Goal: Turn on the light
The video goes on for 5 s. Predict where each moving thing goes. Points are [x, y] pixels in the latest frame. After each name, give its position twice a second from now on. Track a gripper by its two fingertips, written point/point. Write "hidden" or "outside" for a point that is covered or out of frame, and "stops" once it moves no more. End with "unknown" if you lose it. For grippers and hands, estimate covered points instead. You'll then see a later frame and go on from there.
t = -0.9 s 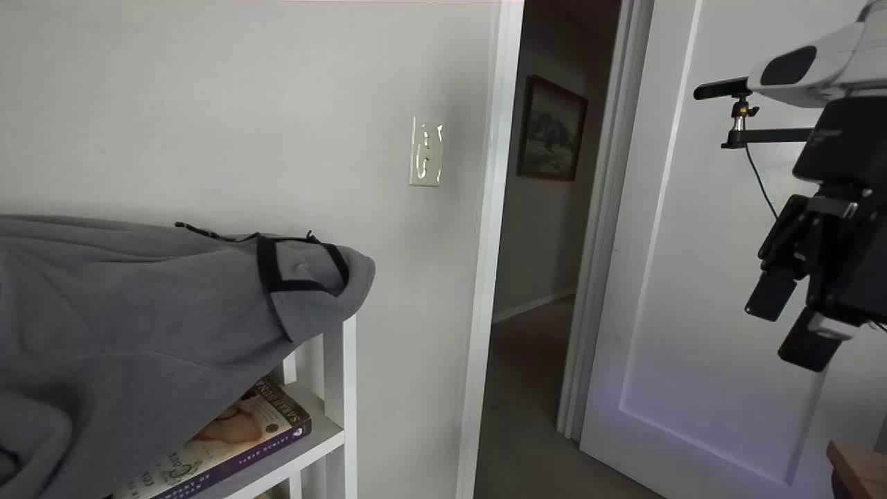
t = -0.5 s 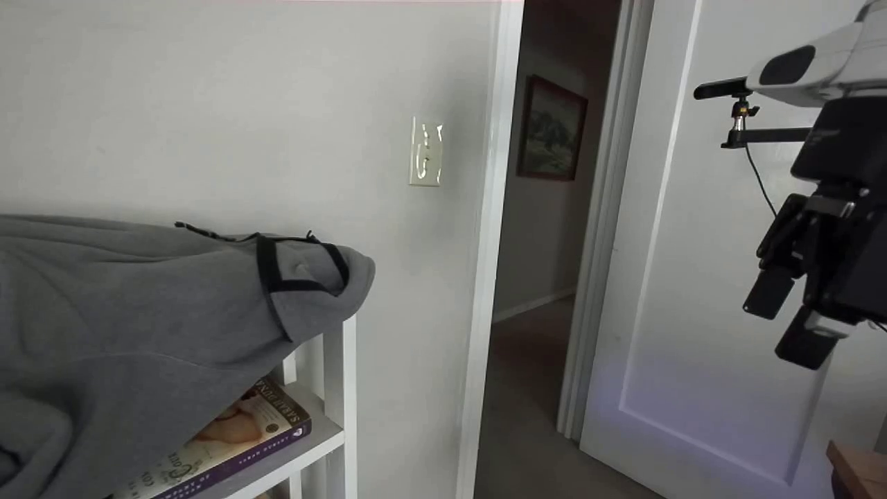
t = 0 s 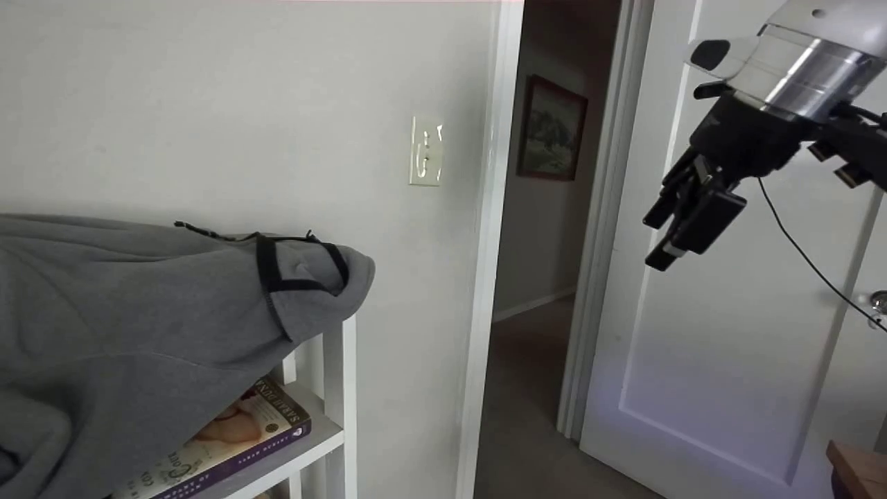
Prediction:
gripper: [651, 227]/[655, 266] [576, 176]/[579, 220] [532, 110]/[530, 162] [530, 108]/[528, 161] [533, 93]/[531, 149] [507, 93]/[504, 149] [478, 112]/[476, 165] [450, 86]/[448, 142] [458, 108]/[458, 159] [453, 107]/[453, 158] [444, 105]/[443, 156]

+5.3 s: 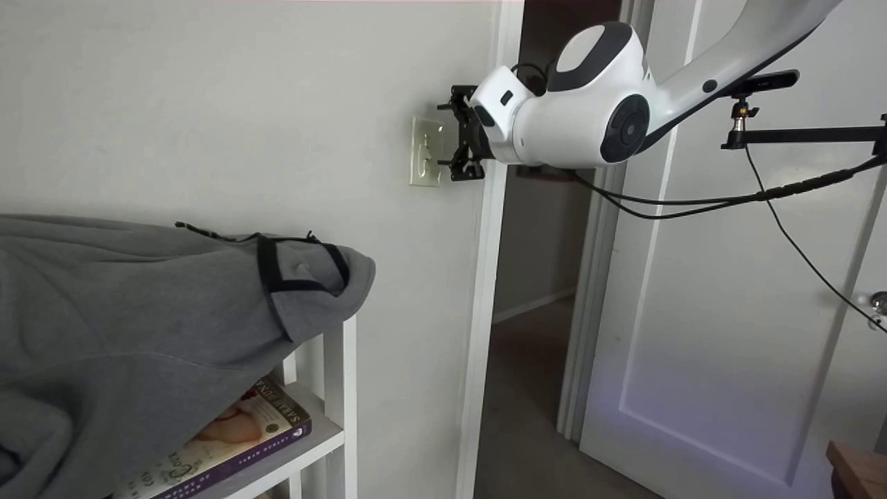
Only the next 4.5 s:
gripper: [440, 110]/[440, 160] [432, 110]/[436, 160] [431, 111]/[437, 161] [436, 117]/[440, 165] [426, 115]/[431, 164] [422, 116]/[426, 160] [421, 128]/[424, 154] [424, 154]/[433, 198] [429, 195]/[446, 239] [470, 260]/[490, 300]

